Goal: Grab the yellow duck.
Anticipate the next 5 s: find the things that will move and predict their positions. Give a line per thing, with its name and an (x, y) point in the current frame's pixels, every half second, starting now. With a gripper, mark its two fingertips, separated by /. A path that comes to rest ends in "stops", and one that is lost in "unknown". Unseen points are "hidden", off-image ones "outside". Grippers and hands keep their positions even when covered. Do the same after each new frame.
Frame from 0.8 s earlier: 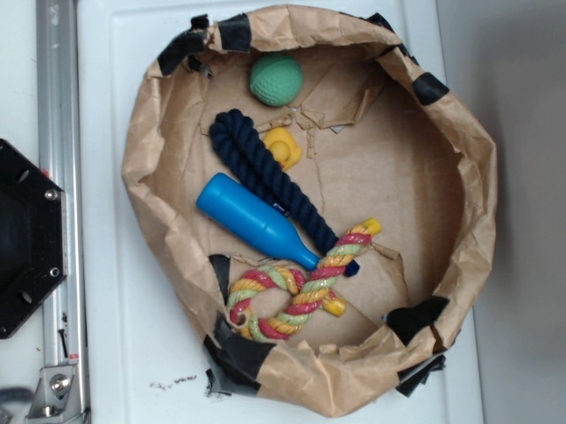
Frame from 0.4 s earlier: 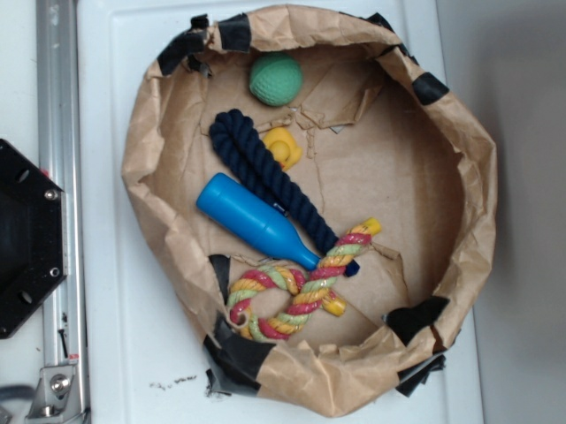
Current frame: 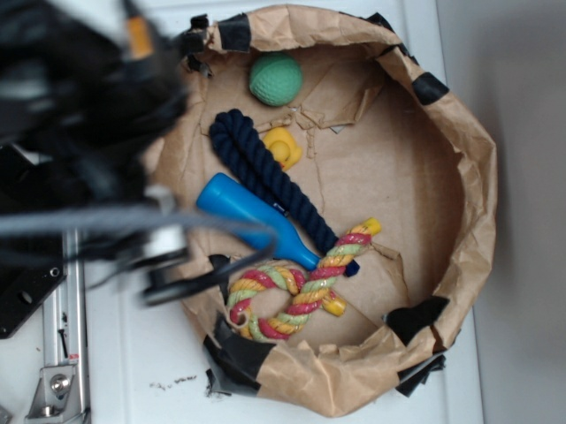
yellow rubber duck: (280, 148) hidden hidden hidden hidden hidden hidden (278, 180) hidden hidden hidden
green ball: (276, 79) hidden hidden hidden hidden hidden hidden hidden (386, 224) (365, 197) (343, 168)
navy blue rope: (273, 181) (273, 181) (273, 181) (273, 181) (273, 181) (274, 181) (278, 178) (278, 210) (282, 207) stops
blue plastic bottle: (253, 220) (253, 220) (253, 220) (257, 220) (257, 220) (257, 220) (257, 221) (250, 239) (252, 231) stops
multicolored twisted rope: (296, 288) (296, 288) (296, 288) (296, 288) (296, 288) (296, 288) (296, 288) (293, 306) stops
robot's right gripper: (130, 107)/(150, 232) (258, 93)/(292, 177) (263, 100)/(300, 175) (245, 95)/(289, 164) (253, 90)/(299, 153) (239, 85)/(283, 150) (268, 113)/(309, 176) (285, 174)/(322, 240) (294, 182)/(319, 225) (298, 172)/(310, 192) (287, 157)/(317, 206)

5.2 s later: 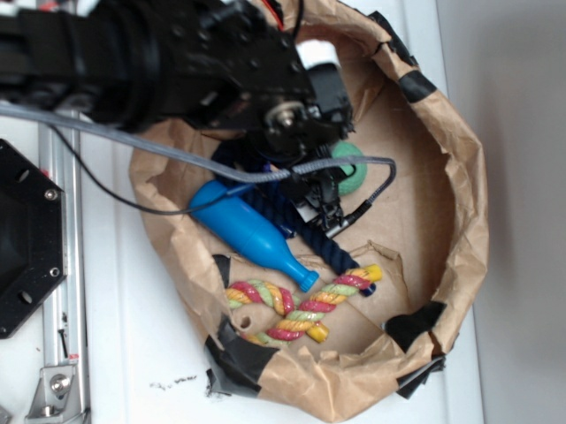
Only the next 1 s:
yellow rubber duck: (285, 170) (303, 177) (318, 185)
green ball: (341, 168) (354, 170) (377, 174)
robot's right gripper: (293, 172)/(321, 220) (305, 186)/(325, 221) (347, 172)/(368, 216)

